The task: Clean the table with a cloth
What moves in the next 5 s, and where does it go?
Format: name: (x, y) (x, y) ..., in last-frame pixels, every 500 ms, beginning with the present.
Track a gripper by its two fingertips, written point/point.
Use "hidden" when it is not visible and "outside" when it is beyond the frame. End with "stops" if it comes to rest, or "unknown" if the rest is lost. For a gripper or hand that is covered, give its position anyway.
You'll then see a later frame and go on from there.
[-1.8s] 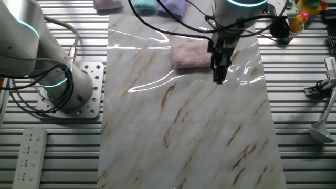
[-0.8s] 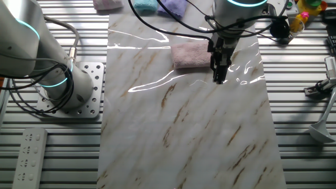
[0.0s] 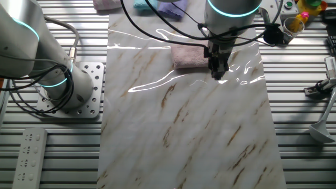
gripper: (212, 58)/(215, 77) (214, 66)/(214, 71) (216, 73)/(216, 73) (217, 81)/(217, 81) (216, 79)/(216, 79) (216, 78)/(216, 78) (208, 68)/(208, 68) (205, 66)/(205, 66) (204, 66)/(204, 66) (196, 60)/(198, 68) (194, 56)/(198, 70)

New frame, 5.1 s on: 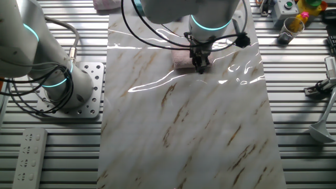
pink cloth: (192, 55) (192, 55) (192, 57) (192, 60) (193, 65) (194, 71) (194, 73) (194, 73) (195, 78) (198, 90) (198, 95)
gripper: (194, 56)/(198, 70) (194, 56)/(197, 70) (194, 59)/(196, 69) (195, 64)/(195, 65) (197, 70)/(197, 70) (198, 78)/(198, 78) (198, 77)/(198, 78) (198, 77)/(198, 77) (199, 83)/(199, 84) (204, 94)/(204, 95) (204, 98)/(204, 99)

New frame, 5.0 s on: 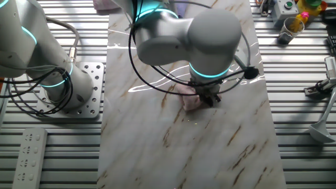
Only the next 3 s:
pink cloth: (198, 95) (197, 88) (198, 97) (197, 108) stops
gripper: (204, 98)/(204, 99) (202, 89)/(202, 90) (203, 102)/(204, 102) (203, 115)/(204, 116) (203, 116)/(204, 117) (200, 110)/(208, 120) (197, 100)/(211, 118)

